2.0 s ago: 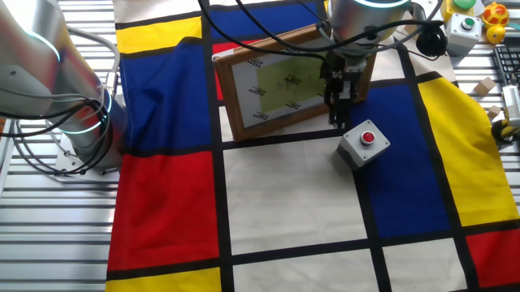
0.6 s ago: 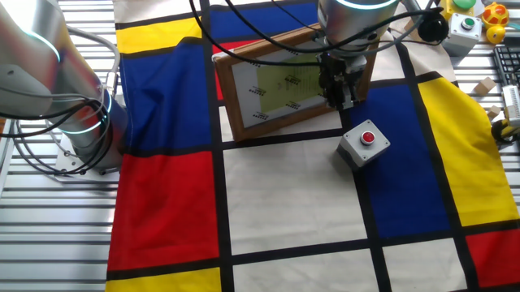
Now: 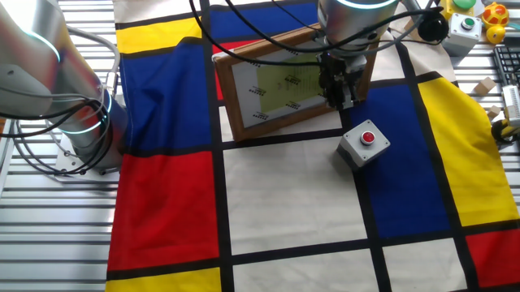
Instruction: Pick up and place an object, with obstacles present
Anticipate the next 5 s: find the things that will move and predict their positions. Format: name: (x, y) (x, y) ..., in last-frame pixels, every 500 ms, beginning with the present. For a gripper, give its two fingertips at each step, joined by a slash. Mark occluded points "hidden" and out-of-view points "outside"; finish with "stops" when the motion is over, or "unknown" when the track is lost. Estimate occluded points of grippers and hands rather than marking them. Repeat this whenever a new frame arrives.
gripper: (331, 107)/(331, 107) (331, 107)/(331, 107) (331, 107)/(331, 107) (340, 109)/(340, 109) (355, 121)/(358, 125) (361, 127)/(376, 146) (356, 125)/(382, 159) (352, 127)/(380, 161) (353, 127)/(380, 161) (355, 131)/(377, 159) (357, 132)/(376, 158)

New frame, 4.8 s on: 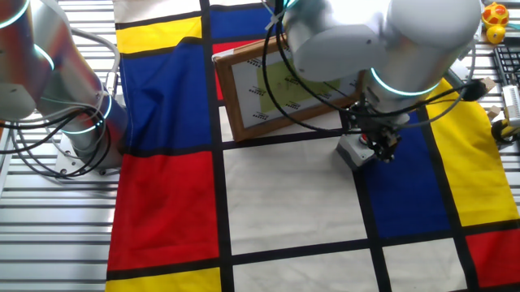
grey box with red button: (362, 145) (367, 143) (376, 123) (372, 88) (361, 42) (362, 40) (364, 38) (365, 37) (365, 34) (361, 24) (355, 11)
gripper: (355, 132)/(376, 159) (366, 126)/(386, 154) (376, 102)/(398, 133) (368, 58)/(390, 91) (360, 16)/(381, 50) (365, 12)/(385, 46) (365, 12)/(385, 46) (363, 13)/(384, 47) (362, 14)/(386, 47) (365, 12)/(389, 45) outside

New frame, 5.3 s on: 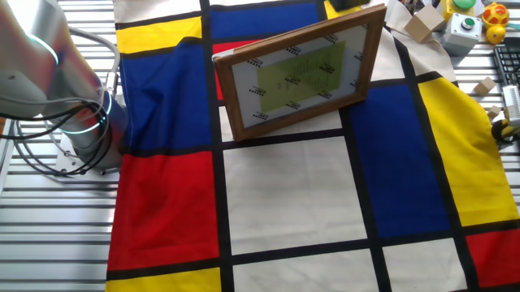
grey box with red button: (351, 0) hidden (344, 0) (342, 0) (340, 7) (340, 9) (341, 9) (341, 10) (342, 12) (344, 22) (344, 28)
gripper: outside outside outside outside/(355, 5) outside/(351, 17) outside/(349, 21) outside/(353, 15) outside/(352, 15) outside/(356, 20) (341, 11)/(355, 33) (339, 18)/(353, 39)

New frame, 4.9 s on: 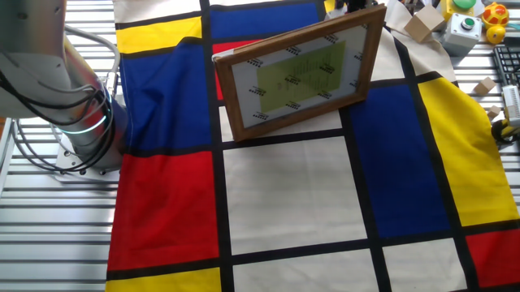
gripper: (340, 17)/(354, 39) (338, 20)/(352, 42) (337, 22)/(352, 43) (337, 22)/(352, 43) (337, 22)/(352, 43) (337, 21)/(352, 43) (342, 12)/(356, 32) outside/(354, 9) outside outside (383, 37)/(383, 37)

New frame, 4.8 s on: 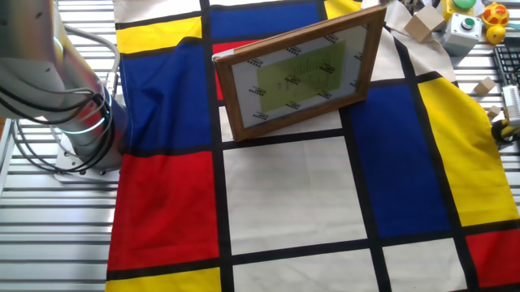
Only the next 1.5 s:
gripper: (384, 19)/(384, 19) (381, 62)/(381, 62) (365, 84)/(365, 84) (356, 88)/(356, 88)

